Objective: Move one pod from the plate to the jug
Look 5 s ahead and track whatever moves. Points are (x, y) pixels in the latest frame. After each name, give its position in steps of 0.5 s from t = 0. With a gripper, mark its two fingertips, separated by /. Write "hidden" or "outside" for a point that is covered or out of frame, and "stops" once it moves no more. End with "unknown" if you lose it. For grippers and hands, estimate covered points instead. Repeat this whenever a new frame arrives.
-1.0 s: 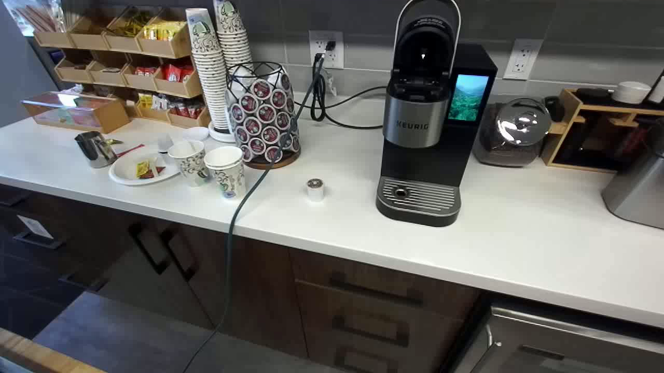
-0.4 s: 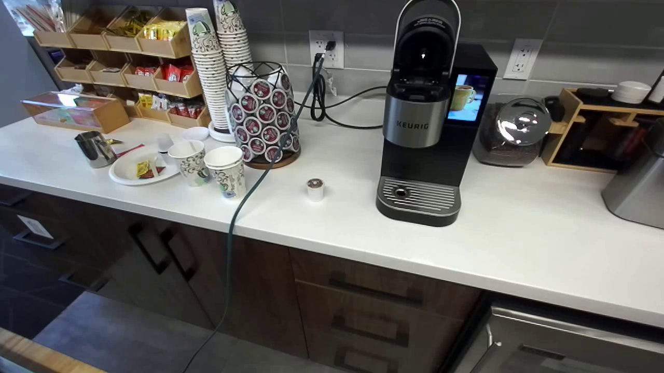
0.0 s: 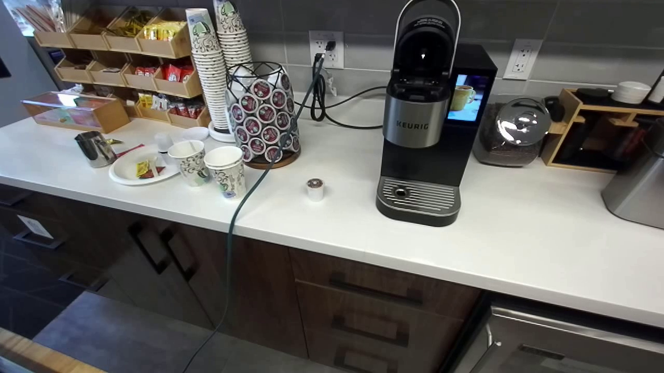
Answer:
small white pod: (164, 142) (164, 142) (164, 142) (164, 142) (164, 142) (164, 142) (164, 142) (164, 142) (164, 142) (151, 130) (130, 124)
gripper: (3, 78)/outside (42, 56)/(28, 72) (56, 64)/(40, 81) (93, 90)/(75, 97) (103, 117)/(88, 120) (116, 116)/(101, 116) (150, 131)/(137, 126) (159, 140)/(147, 135) (163, 144)/(158, 140) (155, 133)/(150, 131) (116, 115)/(108, 114)

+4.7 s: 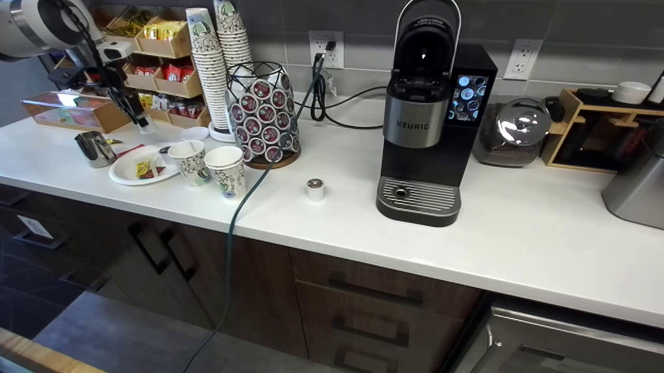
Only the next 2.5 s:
small white pod: (146, 125) (121, 123) (96, 120) (73, 118) hidden hidden
gripper: (146, 125)/(140, 123) (101, 114)/(92, 113) (85, 117)/(73, 119) (80, 117)/(67, 119) (86, 115)/(65, 119) (102, 111)/(72, 114)

